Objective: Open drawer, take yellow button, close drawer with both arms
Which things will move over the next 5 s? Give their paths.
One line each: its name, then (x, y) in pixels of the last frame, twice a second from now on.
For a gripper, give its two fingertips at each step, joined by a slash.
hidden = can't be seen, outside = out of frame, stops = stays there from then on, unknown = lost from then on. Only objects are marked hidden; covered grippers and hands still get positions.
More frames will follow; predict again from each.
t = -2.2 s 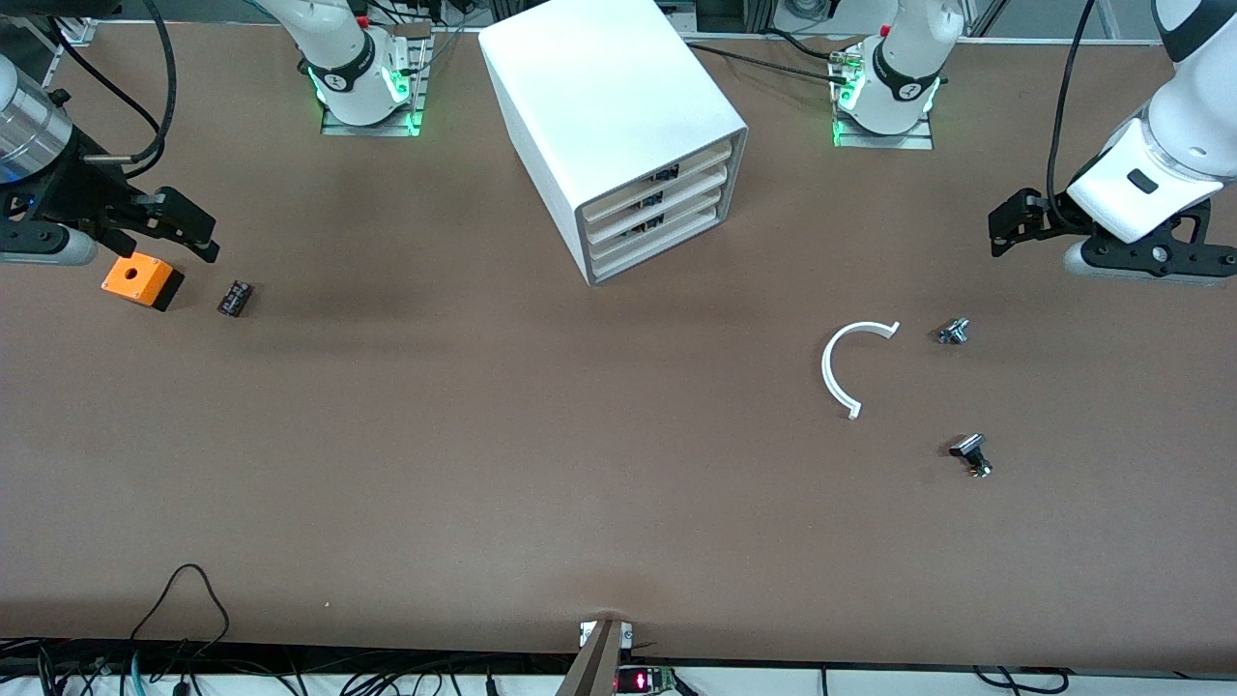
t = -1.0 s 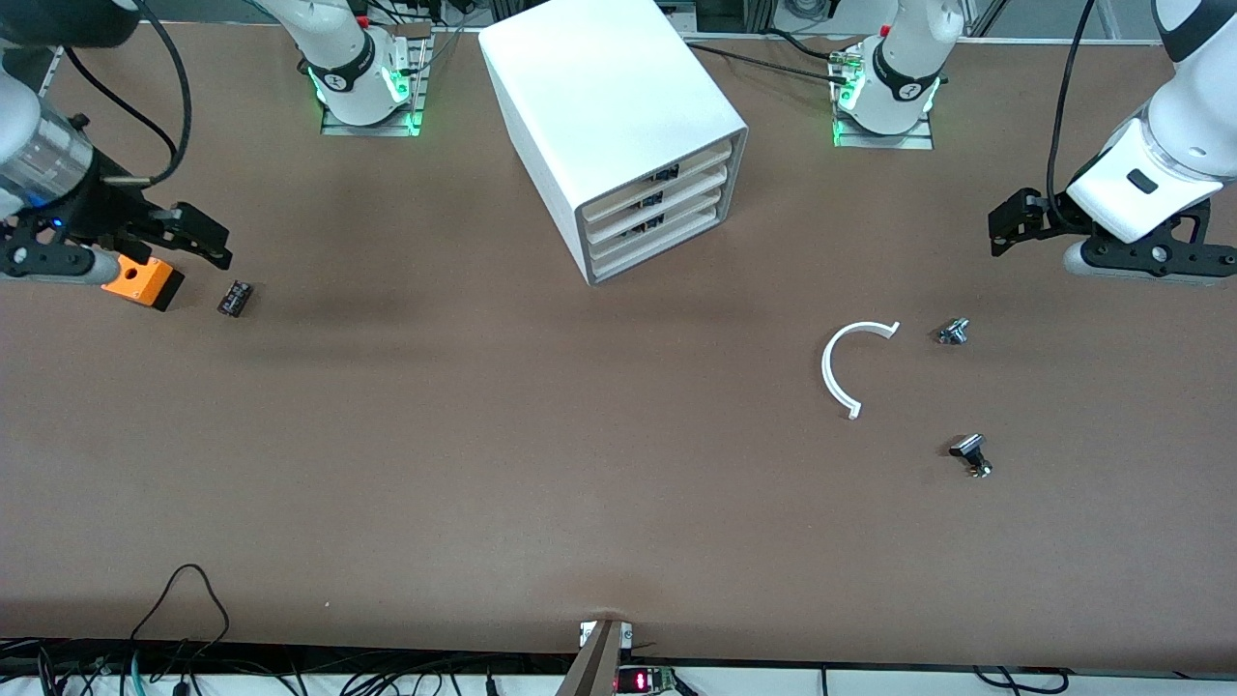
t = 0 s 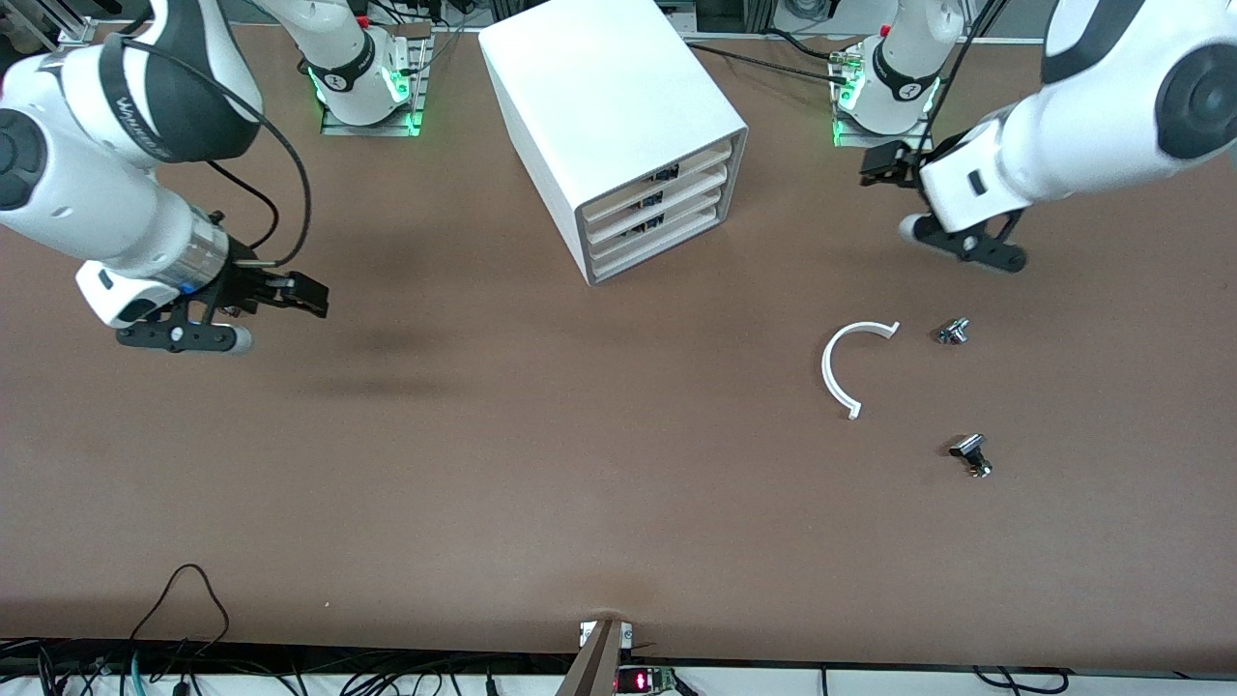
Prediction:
white top drawer: (638, 145) (638, 145) (638, 145) (638, 145) (638, 145) (638, 145) (638, 145) (641, 151) (657, 178) (682, 218) (682, 218)
yellow push button: (655, 172) (655, 172) (655, 172) (655, 172) (655, 172) (655, 172) (655, 172) (658, 177) (672, 201) (700, 242) (700, 242)
robot's left gripper: (865, 179)/(927, 200) (780, 210)/(821, 237) (732, 201)/(748, 229) (714, 177)/(721, 204) (693, 159)/(700, 187) (683, 158)/(688, 181) (682, 161)/(684, 172) (683, 164)/(684, 170) (705, 208)/(706, 214) (730, 242)/(731, 250) (773, 239)/(782, 274)
robot's right gripper: (256, 307)/(321, 311) (323, 301)/(382, 314) (379, 296)/(438, 315) (409, 288)/(464, 315) (430, 289)/(483, 319) (437, 290)/(489, 321) (439, 292)/(490, 323) (439, 292)/(490, 323) (439, 292)/(491, 323) (468, 286)/(516, 322) (580, 247)/(619, 294)

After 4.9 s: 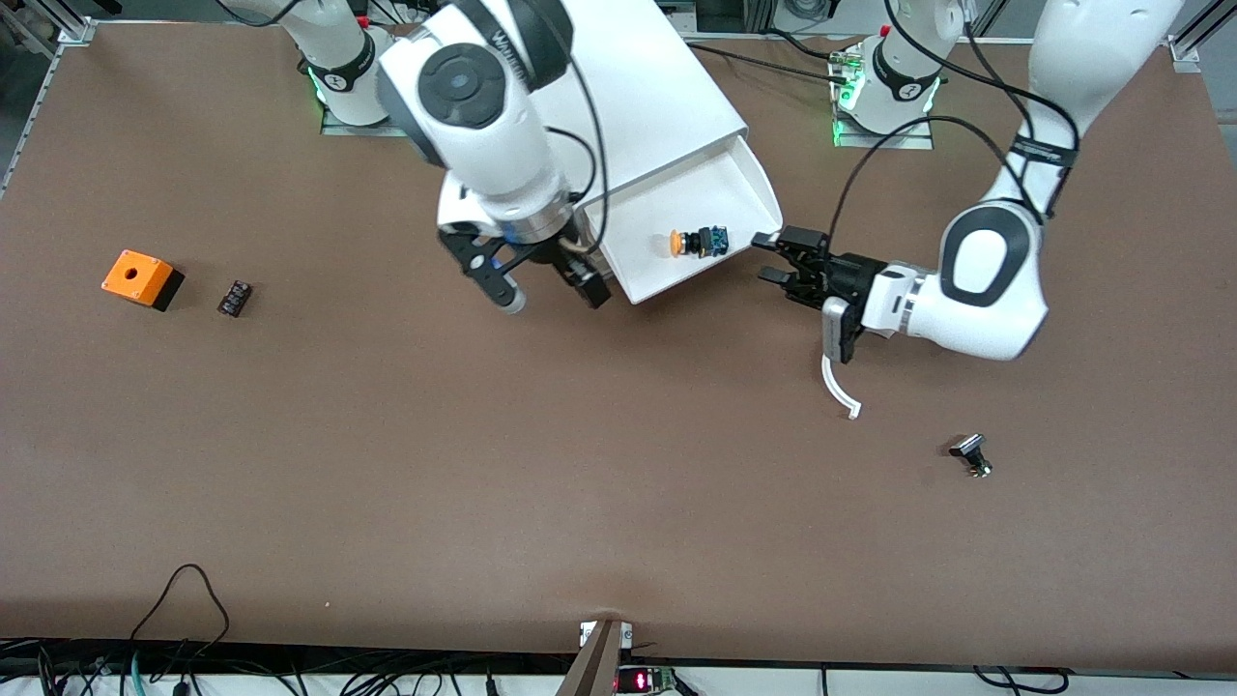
white top drawer: (682, 218) (682, 218) (682, 218) (682, 218) (682, 218) (682, 218) (682, 218) (682, 218) (679, 214) (664, 192) (649, 166)
yellow push button: (700, 242) (700, 242) (700, 242) (700, 242) (677, 232) (621, 243) (481, 313) (357, 367) (270, 384) (282, 390) (299, 392)
robot's left gripper: (752, 241)/(757, 270) (821, 247)/(848, 283) (902, 276)/(955, 315) (911, 286)/(970, 326) (890, 306)/(957, 323) (845, 317)/(913, 323) (776, 321)/(837, 312) (710, 297)/(764, 281) (696, 279)/(748, 262) (676, 256)/(728, 240) (661, 232)/(714, 217)
robot's right gripper: (550, 258)/(592, 302) (647, 229)/(679, 278) (689, 229)/(718, 276) (698, 228)/(718, 260) (695, 225)/(708, 247) (618, 223)/(640, 242) (467, 301)/(497, 309) (343, 362)/(375, 361) (265, 383)/(292, 378) (277, 379)/(301, 377) (283, 387)/(312, 385)

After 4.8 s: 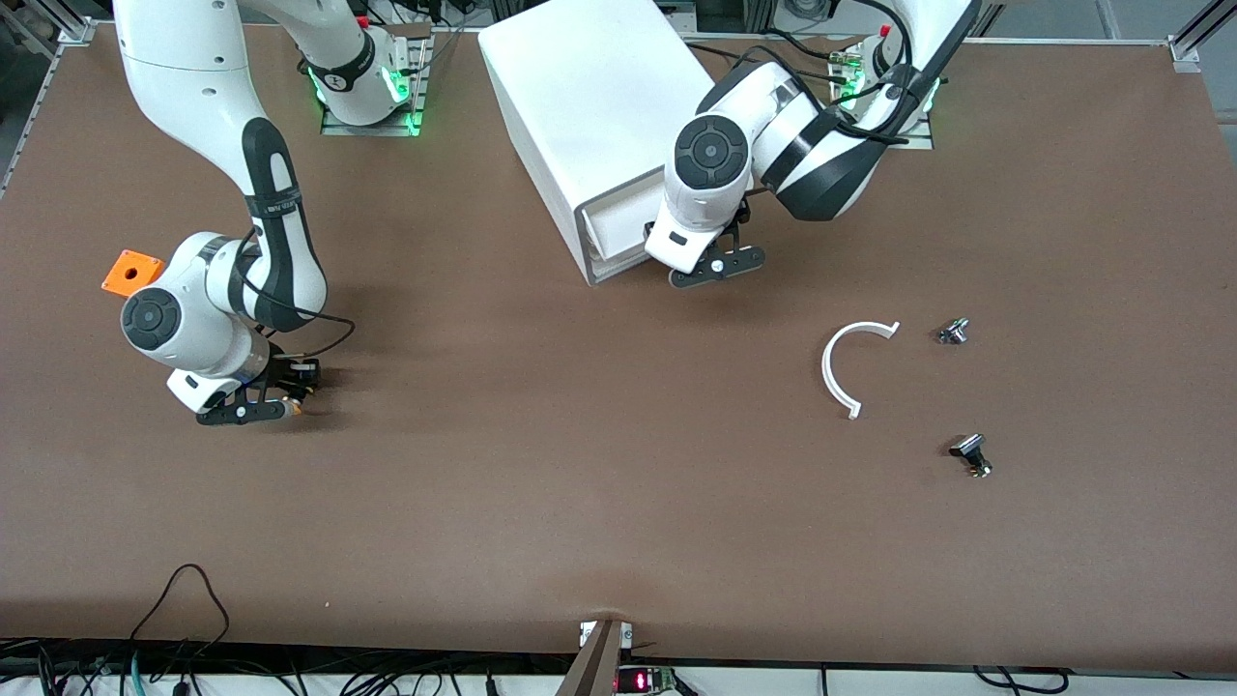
white top drawer: (653, 174) (644, 154) (640, 149) stops
robot's left gripper: (667, 243)/(719, 227) (655, 222)/(708, 206) (649, 209)/(702, 193) (649, 204)/(701, 188) (643, 204)/(697, 188) (651, 216)/(705, 200) (729, 293)/(790, 282) (858, 324)/(932, 334) (936, 287)/(1019, 301) (997, 290)/(1075, 312) (1016, 259)/(1093, 278)
robot's right gripper: (286, 384)/(310, 382) (269, 395)/(321, 389) (224, 369)/(282, 358) (181, 342)/(250, 334) (121, 301)/(196, 299) (85, 251)/(165, 251) (102, 225)/(182, 225) stops

